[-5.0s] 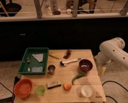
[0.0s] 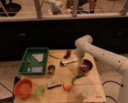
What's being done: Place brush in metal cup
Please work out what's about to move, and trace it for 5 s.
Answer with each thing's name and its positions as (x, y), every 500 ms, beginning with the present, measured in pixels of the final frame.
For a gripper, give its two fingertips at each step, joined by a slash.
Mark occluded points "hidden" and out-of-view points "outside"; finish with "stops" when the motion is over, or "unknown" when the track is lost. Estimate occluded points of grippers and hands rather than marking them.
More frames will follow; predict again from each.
robot's right gripper: (79, 65)/(74, 55) (78, 65)/(73, 54) (77, 64)/(72, 54) (76, 65)/(71, 55) (76, 65)/(71, 56) (76, 66)/(72, 56) (77, 66)/(72, 56) stops

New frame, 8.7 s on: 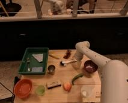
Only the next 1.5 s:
robot's right gripper: (77, 67)/(72, 58) (76, 67)/(70, 58) (74, 66)/(71, 60) (72, 63)/(72, 62)

